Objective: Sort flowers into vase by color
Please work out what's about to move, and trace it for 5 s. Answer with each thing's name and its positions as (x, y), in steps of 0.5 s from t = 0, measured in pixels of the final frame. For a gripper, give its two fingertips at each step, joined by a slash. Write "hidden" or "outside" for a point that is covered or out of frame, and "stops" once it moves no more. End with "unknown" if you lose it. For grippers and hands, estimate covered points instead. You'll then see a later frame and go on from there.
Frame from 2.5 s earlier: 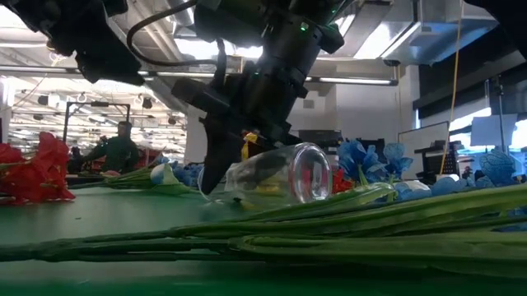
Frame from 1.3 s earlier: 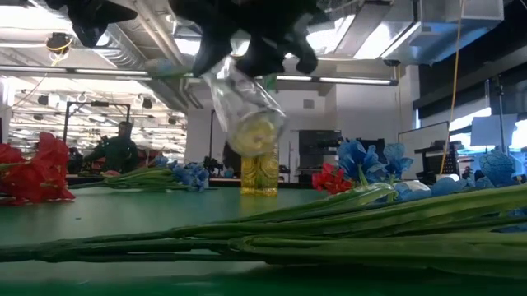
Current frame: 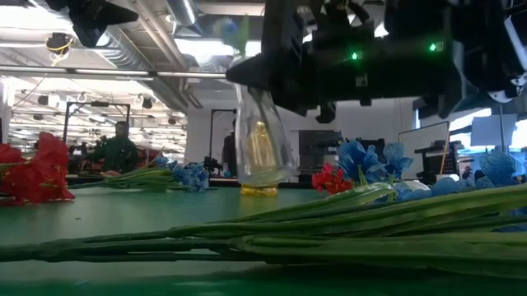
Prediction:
clear glass vase: (261, 126) (256, 118) (251, 110) (243, 94) (247, 88) (251, 92) (251, 92) (251, 96) (251, 117) (249, 111) (248, 109)
single blue flower with stem: (249, 86) (242, 79) (235, 73) (227, 59) (226, 55) (226, 59) (226, 59) (226, 63) (223, 85) (220, 80) (216, 78)
robot's left gripper: (136, 16)/outside (147, 59)/(139, 36) (181, 80)/(174, 57) (222, 93)/(213, 62) (257, 106)/(253, 79) (252, 124)/(250, 97) (259, 104)/(256, 75) (255, 113)/(253, 91) (241, 147)/(241, 135) (208, 167)/(207, 163) (178, 82)/(169, 62)
robot's right gripper: (232, 80)/(247, 92) (226, 86)/(241, 96) (223, 78)/(237, 89) (221, 50)/(234, 65) (214, 41)/(227, 57) (213, 45)/(226, 62) (216, 35)/(227, 54) (212, 43)/(224, 61) (209, 70)/(223, 85) (208, 64)/(220, 80) (209, 64)/(222, 80)

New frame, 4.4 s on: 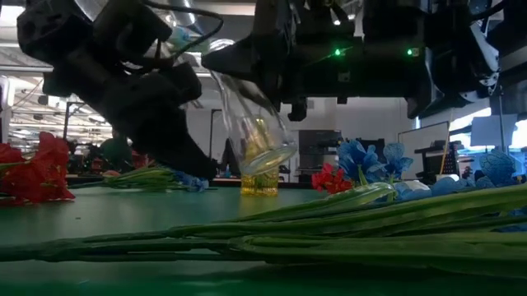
single blue flower with stem: (221, 81) (216, 79) (217, 72) (221, 69) (225, 69) (222, 79) (221, 80) (221, 80) (223, 81) (224, 83) (224, 87)
robot's left gripper: (213, 174)/(214, 171) (187, 105)/(181, 90) (185, 58)/(168, 22) (226, 61)/(213, 20) (231, 63)/(224, 25) (222, 72)/(218, 40) (221, 71)/(215, 38) (223, 70)/(215, 33) (228, 68)/(219, 29) (249, 75)/(245, 39) (246, 82)/(244, 58)

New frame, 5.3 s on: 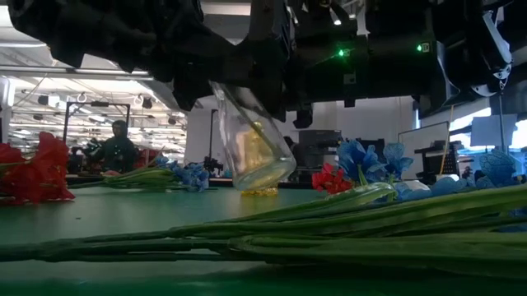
clear glass vase: (247, 123) (214, 127) (210, 104) (216, 130) (213, 138) (207, 137) stops
single blue flower with stem: (223, 89) (202, 87) (202, 67) (208, 87) (206, 92) (202, 90) (199, 90) (197, 90) (197, 90) (200, 89) (201, 89)
robot's left gripper: (244, 83)/(242, 62) (222, 82)/(218, 65) (227, 52)/(223, 36) (234, 89)/(228, 83) (236, 90)/(227, 83) (224, 93)/(213, 85) (209, 95)/(195, 89) (175, 91)/(155, 82) (128, 106)/(97, 99) (86, 84)/(43, 69) (92, 14)/outside
robot's right gripper: (204, 71)/(224, 92) (210, 54)/(235, 79) (253, 35)/(276, 55) (278, 24)/(301, 43) (279, 29)/(303, 47) (279, 29)/(303, 48) (280, 30)/(303, 49) (281, 35)/(305, 52) (284, 38)/(307, 55) (295, 38)/(316, 53) (345, 76)/(354, 80)

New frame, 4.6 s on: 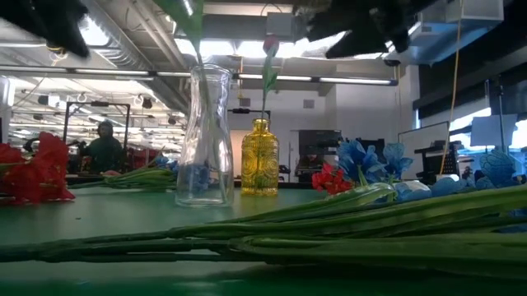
small red flower bunch: (371, 183) (371, 183) (371, 183) (371, 183) (371, 183) (367, 179) (358, 156) (341, 104) (300, 19) (273, 26) (263, 55)
robot's left gripper: (85, 57)/(43, 36) (97, 30)/outside (110, 65)/(95, 37) (126, 79)/(122, 56) (137, 88)/(137, 65) (141, 86)/(143, 65) (142, 82)/(147, 62) (142, 82)/(147, 62) (143, 81)/(144, 60) stops
robot's right gripper: (306, 42)/(325, 58) (345, 84)/(353, 86) (370, 124)/(370, 128) (407, 158)/(411, 159) (403, 174)/(410, 177) (397, 194)/(403, 196) (395, 194)/(398, 193) (346, 121)/(346, 121) outside outside (262, 37)/(262, 37)

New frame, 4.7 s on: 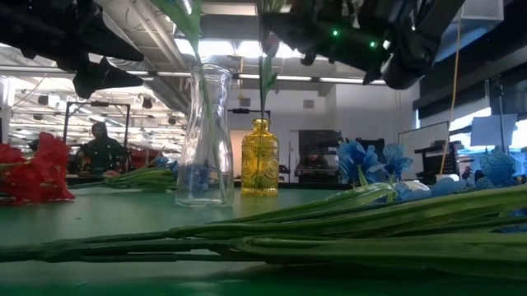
single blue flower with stem: (201, 89) (201, 89) (201, 89) (201, 89) (201, 89) (201, 89) (201, 89) (201, 89) (201, 89) (203, 89) (215, 93)
small red flower bunch: (265, 43) (261, 62) (258, 82) (259, 82) (259, 84) stops
large red flower bunch: (16, 171) (16, 171) (16, 171) (16, 171) (16, 171) (16, 171) (19, 170) (32, 164) (45, 157) (118, 33) hidden
robot's left gripper: (142, 82)/(142, 59) (142, 82)/(142, 61) (143, 80)/(141, 62) (139, 82)/(137, 59) (62, 103)/(66, 74) outside outside outside outside (45, 16)/(45, 14) outside
robot's right gripper: (263, 16)/(263, 16) (261, 52)/(261, 53) (254, 60)/(263, 73) (281, 53)/(293, 69) (312, 53)/(325, 63) (320, 62)/(331, 71) (319, 58)/(327, 70) (317, 52)/(324, 66) stops

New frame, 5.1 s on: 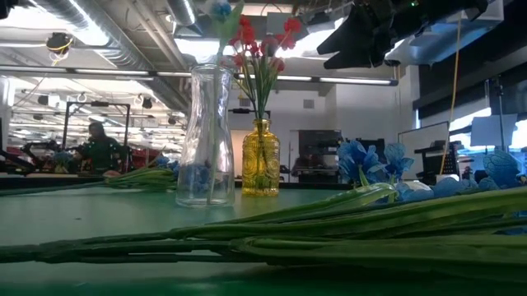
large red flower bunch: hidden hidden hidden hidden (287, 7) (287, 7) (285, 7) (293, 4) (298, 15) (292, 39) (283, 65)
robot's right gripper: (317, 52)/(324, 67) (316, 50)/(324, 65) (315, 46)/(322, 63) (310, 20)/(315, 42) outside outside outside outside (298, 18)/(298, 19) (288, 37)/(288, 37) (278, 69)/(278, 70)

